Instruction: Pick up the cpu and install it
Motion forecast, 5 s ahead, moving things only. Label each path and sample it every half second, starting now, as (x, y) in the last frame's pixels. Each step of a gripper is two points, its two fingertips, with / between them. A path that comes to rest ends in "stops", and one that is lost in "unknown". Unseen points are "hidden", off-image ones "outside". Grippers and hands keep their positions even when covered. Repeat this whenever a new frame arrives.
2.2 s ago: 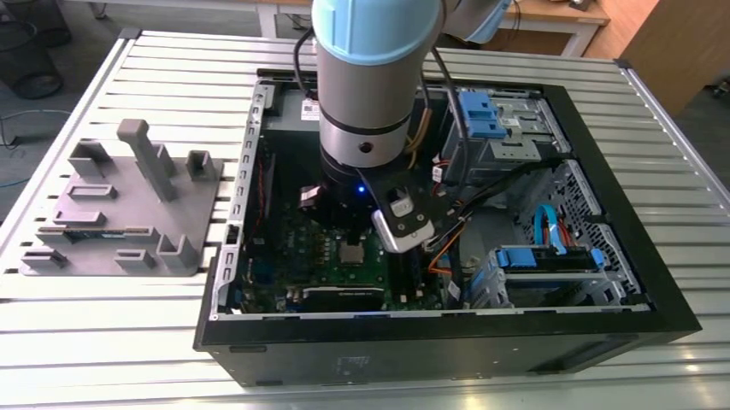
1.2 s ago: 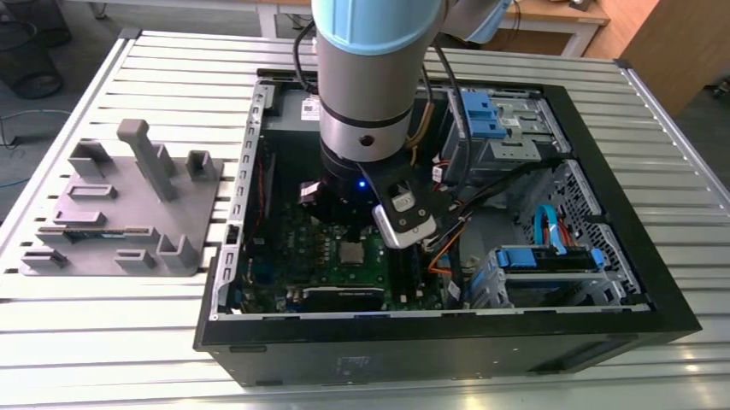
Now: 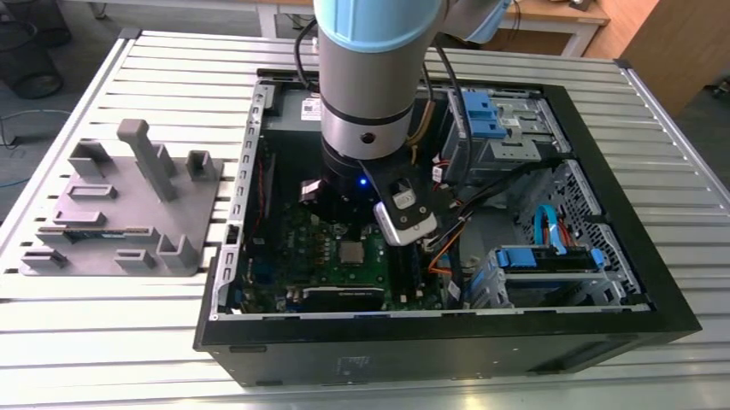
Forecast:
gripper: (363, 250)/(362, 250) (363, 249)/(362, 249) (363, 248)/(362, 248) (363, 248)/(362, 248) (363, 247)/(363, 247) (367, 245)/(367, 245) (372, 243)/(372, 243) (378, 241)/(378, 241) (385, 239)/(385, 239) (393, 237)/(392, 237) (394, 236)/(394, 236)

